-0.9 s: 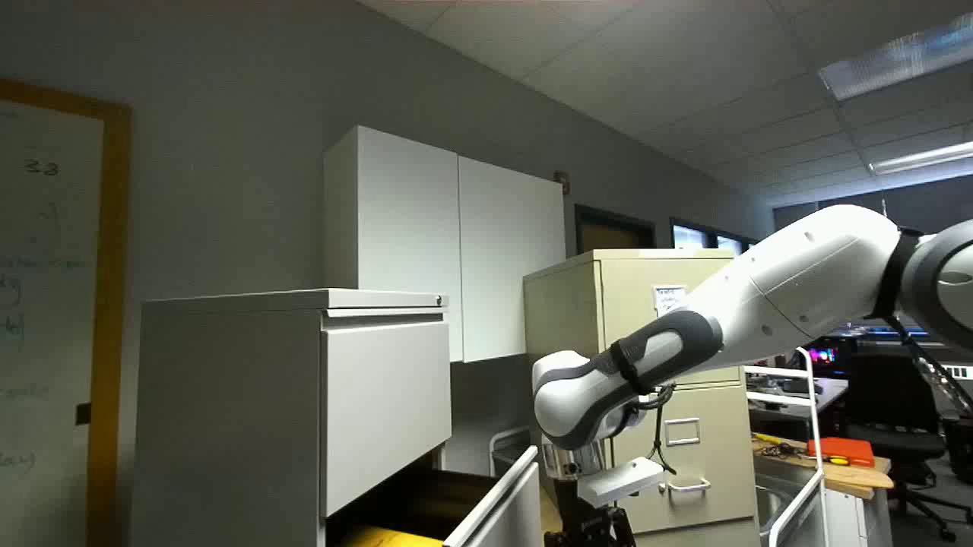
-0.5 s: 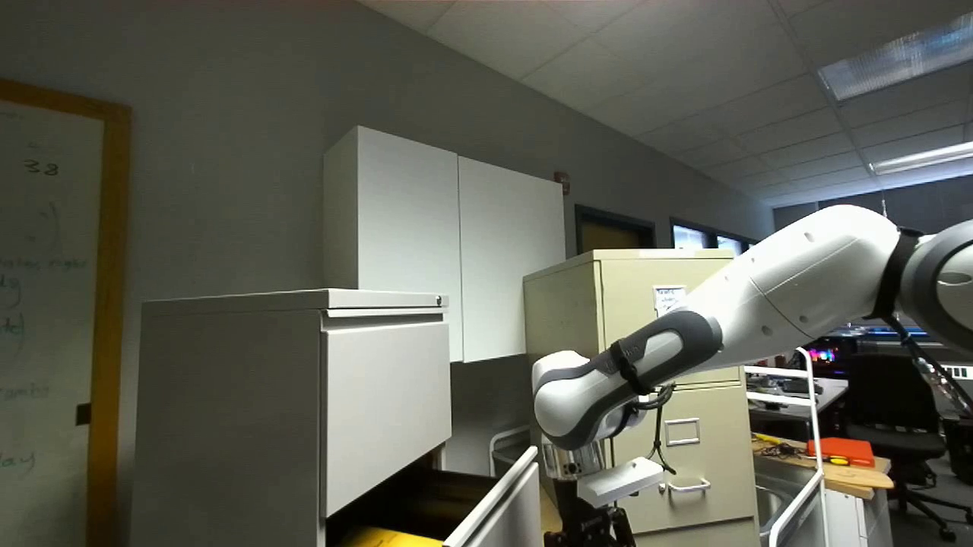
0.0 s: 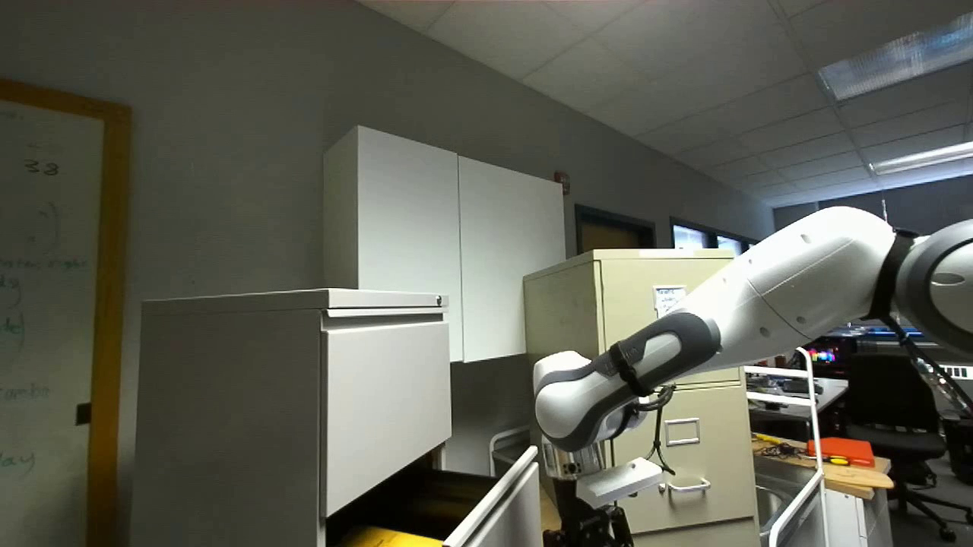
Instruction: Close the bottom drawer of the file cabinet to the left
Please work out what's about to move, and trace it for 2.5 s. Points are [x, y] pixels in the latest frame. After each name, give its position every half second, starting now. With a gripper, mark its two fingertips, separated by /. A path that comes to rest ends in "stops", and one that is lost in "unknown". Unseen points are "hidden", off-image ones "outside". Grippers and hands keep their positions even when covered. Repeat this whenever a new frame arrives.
light gray file cabinet drawer: [461, 512] [461, 512] [461, 512] [457, 512] [443, 512] [420, 512]
black robot gripper: [556, 545]/[614, 545] [556, 544]/[596, 545] [539, 499]/[561, 516] [524, 472]/[534, 499] [502, 459]/[505, 484] [472, 452]/[469, 473]

